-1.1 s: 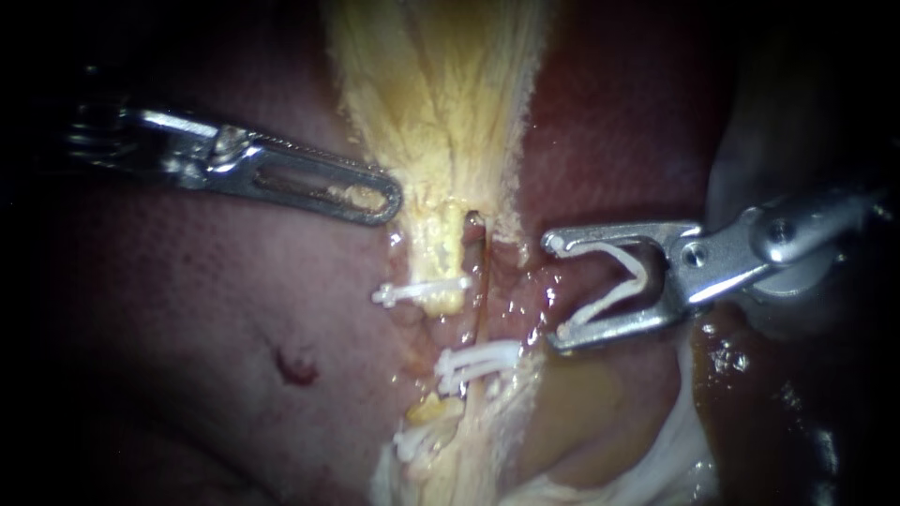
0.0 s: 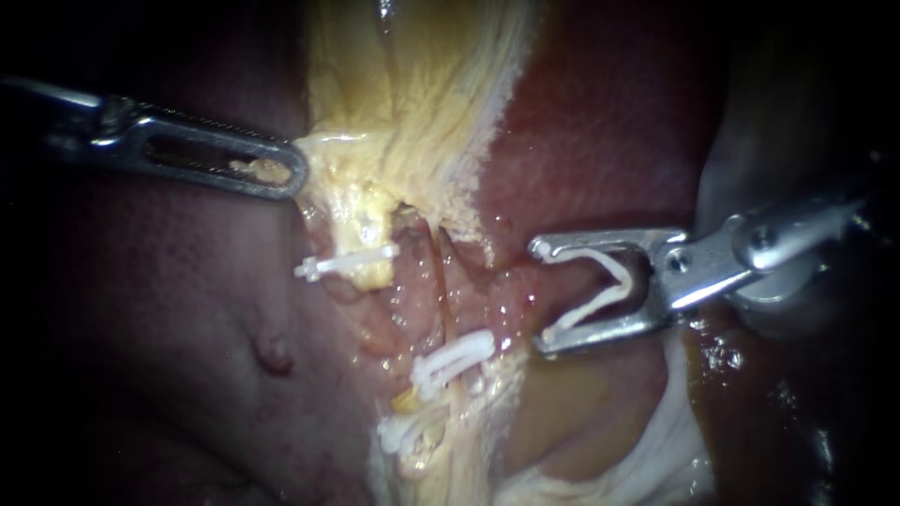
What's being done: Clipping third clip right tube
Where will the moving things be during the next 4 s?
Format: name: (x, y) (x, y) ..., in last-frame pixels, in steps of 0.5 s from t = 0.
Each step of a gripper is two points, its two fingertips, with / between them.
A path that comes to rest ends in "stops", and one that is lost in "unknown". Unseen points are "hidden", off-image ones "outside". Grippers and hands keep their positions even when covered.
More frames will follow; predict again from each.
white surgical clip: (586, 287) (538, 298) (503, 292) (486, 299) (469, 305) (451, 312) (453, 303) (454, 294) (456, 285)
thin reddish tube: (442, 284) (442, 284) (443, 284) (444, 285) (445, 286) (446, 287) (452, 284) (459, 282) (465, 280)
right gripper: (532, 247)/(539, 344) (488, 264)/(489, 353) (461, 261)/(460, 339) (442, 268)/(442, 345) (422, 275)/(425, 352) (402, 282)/(408, 358) (402, 282)/(405, 340) (401, 282)/(402, 321) (401, 281)/(399, 302)

